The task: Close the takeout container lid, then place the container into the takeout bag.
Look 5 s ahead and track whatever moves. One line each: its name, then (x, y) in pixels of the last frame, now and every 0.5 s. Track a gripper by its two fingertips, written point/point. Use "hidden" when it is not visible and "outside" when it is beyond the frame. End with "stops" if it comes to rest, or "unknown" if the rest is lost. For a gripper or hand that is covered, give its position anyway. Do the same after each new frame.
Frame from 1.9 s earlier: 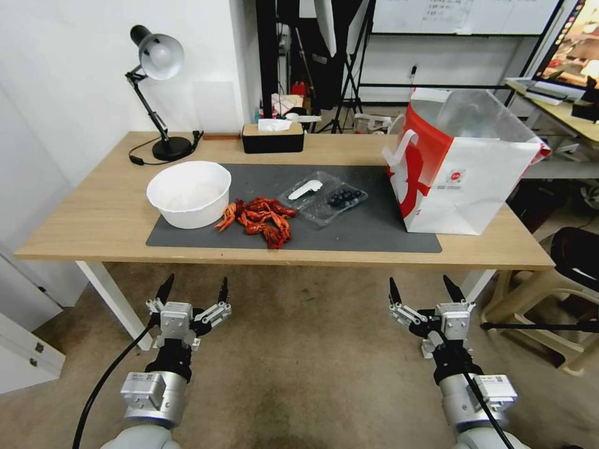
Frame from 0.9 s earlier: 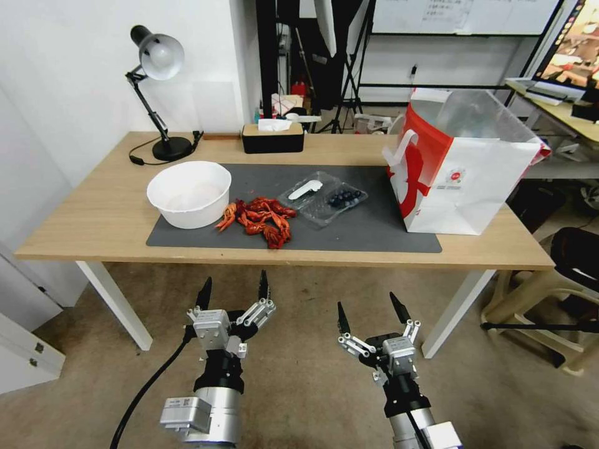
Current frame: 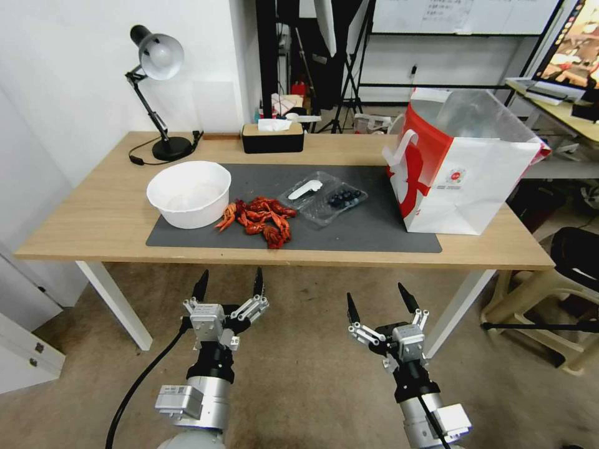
clear plastic blueberry container: (323, 198) (323, 198) (323, 198) (323, 198) (323, 198) (324, 198) (326, 199) (329, 201) (332, 203) (337, 205) (340, 208)
robot's left gripper: (209, 271)/(259, 268) (223, 271)/(271, 272) (222, 272)/(269, 274) (219, 276)/(266, 277) (213, 276)/(259, 277) (213, 276)/(258, 276) (215, 277)/(260, 277) (215, 278)/(260, 278) (219, 280)/(264, 280) stops
robot's right gripper: (397, 285)/(348, 295) (415, 271)/(368, 273) (405, 226)/(363, 227) (378, 207)/(339, 204) (362, 211)/(325, 206) (358, 222)/(322, 217) (363, 228)/(327, 222) (373, 229)/(337, 223) (393, 229)/(355, 223) (403, 227)/(365, 221) (409, 228)/(371, 221)

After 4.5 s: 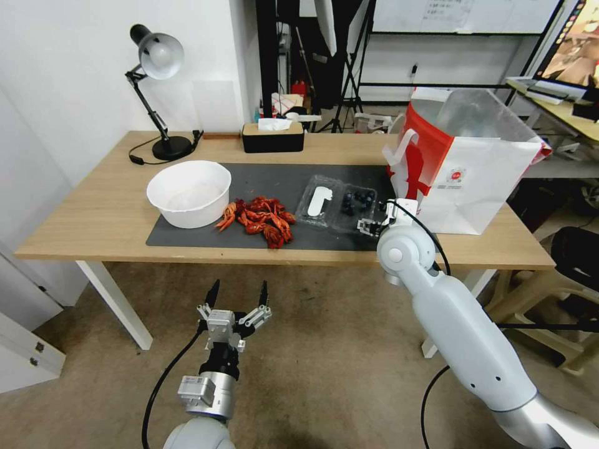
robot's left gripper: (220, 281)/(265, 281) (221, 281)/(266, 282) (221, 281)/(266, 282) (220, 281)/(265, 282) (220, 281)/(265, 281) (221, 281)/(266, 281) (228, 278)/(271, 277) (245, 258)/(280, 248) (314, 243)/(341, 221) (334, 230)/(360, 206) (340, 236)/(365, 211)
robot's right gripper: (403, 227)/(365, 221) (409, 228)/(371, 221) (406, 225)/(368, 219) (403, 223)/(364, 217) (424, 208)/(377, 211) (445, 261)/(393, 263) (441, 274)/(391, 276) (427, 276)/(378, 279) (430, 285)/(380, 286) (432, 291)/(382, 290) (436, 292)/(385, 290)

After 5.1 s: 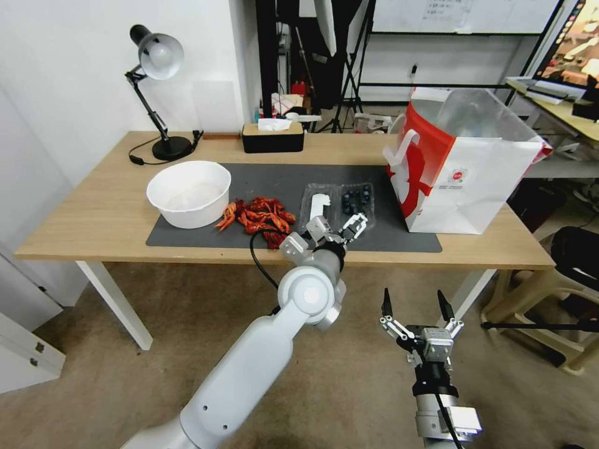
clear plastic blueberry container: (337, 209) (337, 209) (337, 209) (342, 207) (347, 205) (352, 204) (358, 204) (361, 203) stops
robot's left gripper: (339, 237)/(365, 212) (335, 238)/(359, 213) (328, 236)/(351, 211) (325, 232)/(347, 206) (331, 217)/(357, 197) (331, 209)/(360, 193) (342, 205)/(374, 197) (368, 202)/(403, 199) (369, 210)/(399, 194) (368, 217)/(386, 210) (377, 217)/(377, 217)
robot's right gripper: (437, 291)/(386, 290) (438, 293)/(386, 291) (436, 294)/(385, 292) (435, 296)/(384, 294) (433, 297)/(382, 296) (432, 298)/(382, 296) (433, 299)/(382, 297) (435, 299)/(384, 297) (434, 299)/(383, 296) (432, 291)/(381, 289) (446, 268)/(396, 264)

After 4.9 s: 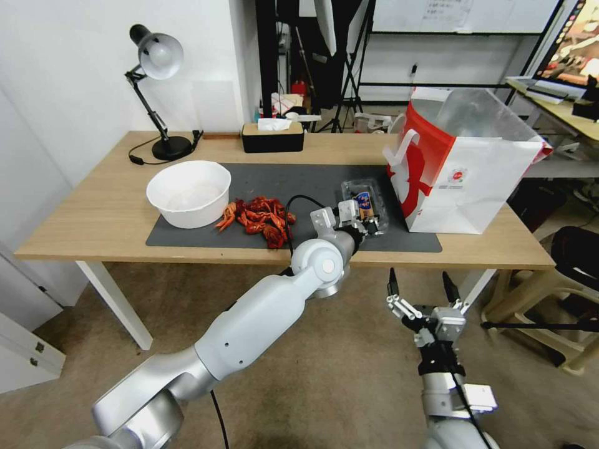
robot's left gripper: (376, 217)/(379, 216) (375, 216)/(376, 216) (370, 218)/(370, 218) stops
robot's right gripper: (443, 272)/(393, 269) (449, 239)/(416, 222) (421, 239)/(403, 212) (401, 231)/(385, 204) (393, 225)/(376, 198) (390, 221)/(370, 197) (391, 220)/(368, 199) (386, 216)/(361, 198) (380, 215)/(354, 200) (380, 218)/(354, 203) (379, 221)/(354, 207)

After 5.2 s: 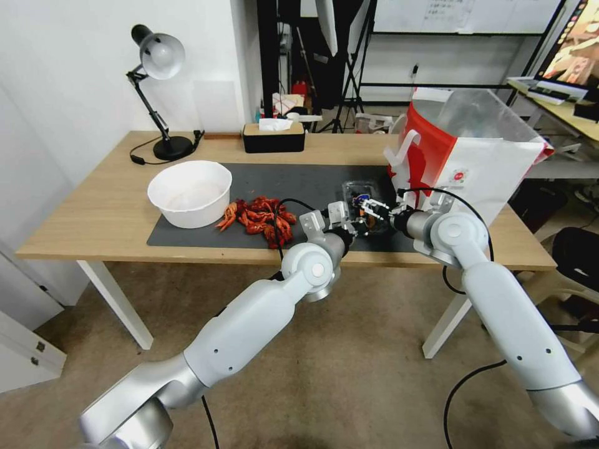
clear plastic blueberry container: (365, 208) (361, 208) (362, 211) (363, 211) (364, 211) (363, 200) (361, 181) (388, 148) (459, 94) (484, 85) (459, 119)
robot's left gripper: (368, 216)/(368, 216) (368, 215)/(368, 215) (369, 213)/(370, 213) (369, 208)/(369, 208) (343, 190)/(343, 190) (291, 192)/(307, 193) (223, 247)/(263, 251) (214, 265)/(254, 267) (216, 270)/(256, 271) stops
robot's right gripper: (380, 222)/(355, 209) (374, 222)/(360, 215) (366, 222)/(365, 221) (369, 220)/(369, 220) (373, 217)/(373, 217) (367, 209)/(367, 209) (362, 193)/(361, 193) (376, 138)/(376, 137) (481, 66)/(481, 65) (507, 83)/(506, 82) (498, 109)/(479, 96)

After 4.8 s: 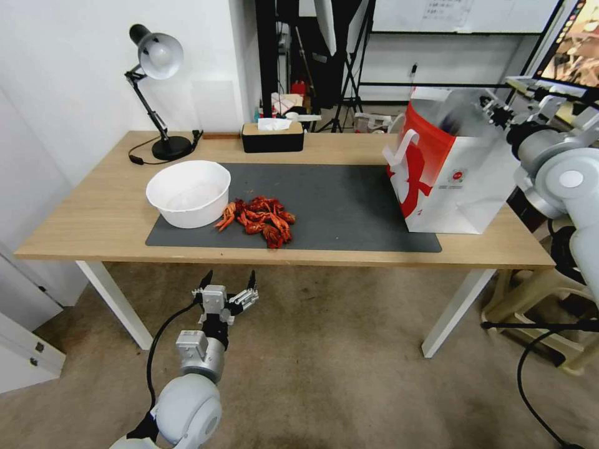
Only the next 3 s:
robot's right gripper: (498, 104)/(486, 96) (497, 93)/(464, 80) (468, 118)/(422, 130) (467, 191)/(419, 198) (472, 271)/(422, 270) (467, 287)/(421, 284) (466, 287)/(420, 284)

